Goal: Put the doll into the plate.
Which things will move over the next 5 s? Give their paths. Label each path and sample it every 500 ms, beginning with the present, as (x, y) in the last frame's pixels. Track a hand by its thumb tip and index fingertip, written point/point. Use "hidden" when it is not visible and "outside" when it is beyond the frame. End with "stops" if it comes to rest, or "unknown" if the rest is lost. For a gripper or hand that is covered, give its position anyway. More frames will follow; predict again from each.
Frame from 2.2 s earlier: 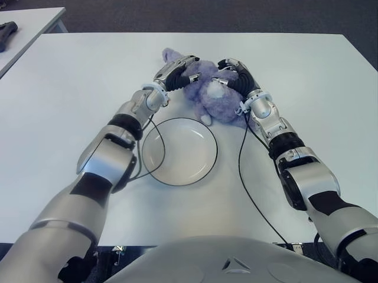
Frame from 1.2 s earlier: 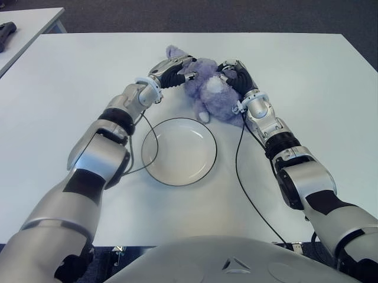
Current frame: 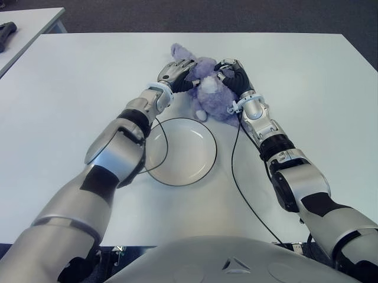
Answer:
purple plush rabbit: (214, 91) (214, 91) (215, 91) (215, 91) (214, 91) (214, 92) (216, 93) (221, 94) stops
left robot hand: (200, 81)/(197, 62) (201, 80)/(198, 62) (202, 80)/(199, 63) (201, 79)/(199, 65) (199, 74)/(195, 65) (194, 68)/(192, 62) (194, 68)/(192, 62) (196, 69)/(193, 62) (192, 73)/(192, 62) (190, 80)/(191, 60) (193, 85)/(195, 60)
right robot hand: (219, 74)/(215, 69) (220, 73)/(215, 68) (221, 73)/(217, 68) (221, 73)/(216, 68) (220, 73)/(216, 68) (221, 72)/(216, 67) (225, 71)/(220, 66) (237, 71)/(237, 59) (250, 76)/(256, 54) (258, 92)/(263, 65) (259, 103)/(264, 75)

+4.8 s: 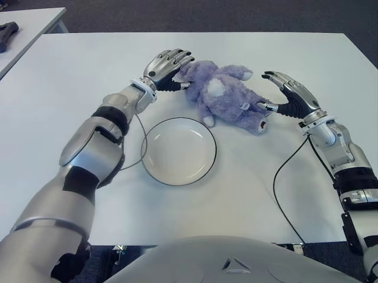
purple plush rabbit: (221, 94) (220, 94) (220, 94) (218, 93) (215, 92) (212, 87) (210, 81) (210, 78) (210, 77) (210, 76) (212, 71)
white plate with dark rim: (179, 152) (178, 152) (178, 152) (177, 152) (176, 152) (172, 152) (173, 154) (173, 156) (173, 157) (174, 158) (176, 158)
left robot hand: (193, 83)/(194, 58) (193, 87)/(196, 61) (193, 88)/(196, 63) (195, 91)/(200, 65) (198, 93)/(203, 67) (199, 91)/(203, 67) (203, 87)/(206, 67) (204, 83)/(204, 68) (201, 80)/(203, 69) (202, 79)/(203, 69) (202, 71)/(203, 61)
right robot hand: (257, 104)/(262, 76) (262, 101)/(267, 74) (251, 106)/(260, 77) (243, 106)/(251, 77) (235, 106)/(242, 78) (229, 99)/(238, 74) (233, 93)/(240, 77) (235, 88)/(242, 77) (236, 87)/(243, 76) (237, 87)/(244, 76) (240, 81)/(246, 69)

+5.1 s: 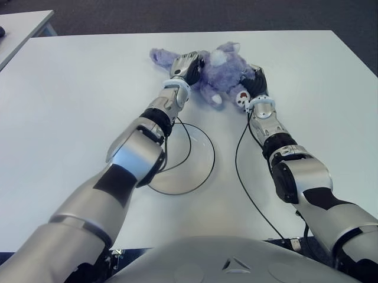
purple plush rabbit: (213, 70) (214, 62) (216, 54) (218, 49) (220, 43) (222, 31) (224, 25) (222, 28) (218, 39) (212, 52) (208, 64)
left robot hand: (203, 69)/(203, 60) (200, 61)/(200, 52) (200, 53)/(200, 42) (202, 48)/(201, 34) (204, 42)/(202, 25) (206, 31)/(204, 10) (205, 25)/(203, 2) (202, 28)/(199, 3) (197, 39)/(196, 12) (194, 50)/(193, 29) (196, 58)/(201, 40)
right robot hand: (241, 80)/(247, 67) (240, 65)/(249, 54) (241, 57)/(251, 44) (242, 53)/(253, 38) (244, 47)/(254, 32) (248, 34)/(259, 17) (251, 27)/(263, 8) (249, 32)/(262, 10) (244, 45)/(255, 23) (238, 59)/(248, 37) (238, 73)/(241, 48)

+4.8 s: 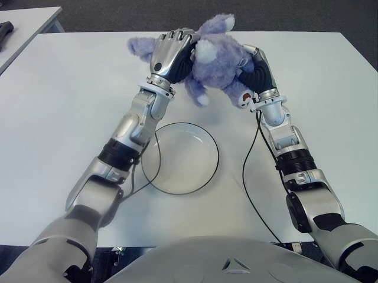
purple plush rabbit: (209, 61) (207, 67) (205, 74) (203, 81) (203, 83) (203, 80) (202, 80) (199, 78) (194, 83) (184, 96) (178, 103)
left robot hand: (196, 55)/(200, 38) (196, 61)/(202, 43) (197, 67)/(205, 48) (196, 76)/(204, 57) (193, 78)/(202, 60) (193, 76)/(202, 58) (192, 75)/(202, 57) (187, 75)/(197, 56) (180, 82)/(190, 63) (167, 100)/(174, 82) (160, 107)/(166, 88)
right robot hand: (237, 71)/(242, 47) (238, 76)/(240, 50) (238, 81)/(238, 52) (237, 86)/(235, 57) (235, 87)/(232, 58) (234, 84)/(232, 56) (234, 82)/(231, 54) (232, 80)/(228, 50) (227, 83)/(221, 53) (213, 92)/(206, 65) (204, 97)/(198, 72)

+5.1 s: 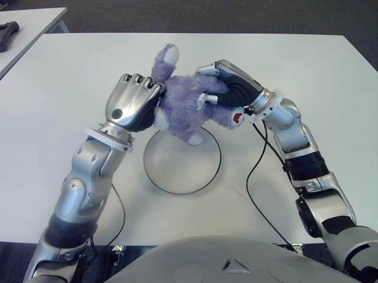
purple plush rabbit: (177, 104) (176, 107) (175, 110) (175, 116) (175, 123) (175, 128) (175, 130) stops
left robot hand: (159, 108)/(165, 88) (157, 111)/(162, 92) (154, 114)/(158, 96) (154, 124)/(158, 107) (157, 133)/(159, 116) (159, 141)/(161, 124) (162, 143)/(163, 127) (164, 144)/(163, 131) (165, 142)/(165, 133) (166, 144)/(166, 135) (167, 146)/(166, 136)
right robot hand: (203, 97)/(196, 73) (200, 100)/(192, 75) (198, 102)/(188, 78) (196, 111)/(184, 89) (196, 124)/(183, 103) (194, 133)/(182, 113) (195, 139)/(184, 120) (197, 147)/(186, 129) (200, 150)/(189, 132) stops

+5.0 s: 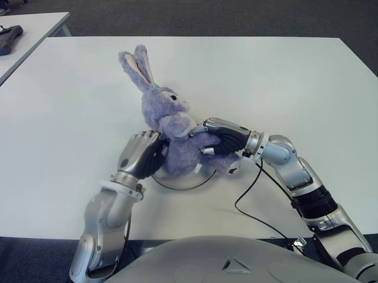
purple plush rabbit: (178, 132) (178, 132) (180, 133) (180, 134) (179, 136) (179, 136) (179, 136) (179, 134) (178, 130) (179, 122) (179, 117)
left robot hand: (167, 146)/(166, 136) (167, 147)/(165, 136) (169, 155)/(164, 136) (173, 159)/(162, 138) (177, 161)/(160, 139) (179, 162)/(160, 140) (180, 162)/(160, 140) (180, 161)/(161, 140) (177, 158)/(160, 138) (169, 156)/(153, 132) (161, 156)/(150, 129)
right robot hand: (201, 151)/(190, 133) (203, 152)/(192, 135) (202, 163)/(193, 135) (202, 165)/(195, 131) (202, 164)/(197, 127) (202, 162)/(197, 125) (204, 161)/(197, 123) (206, 158)/(197, 120) (208, 151)/(198, 116) (213, 144)/(197, 110) (216, 138)/(197, 105)

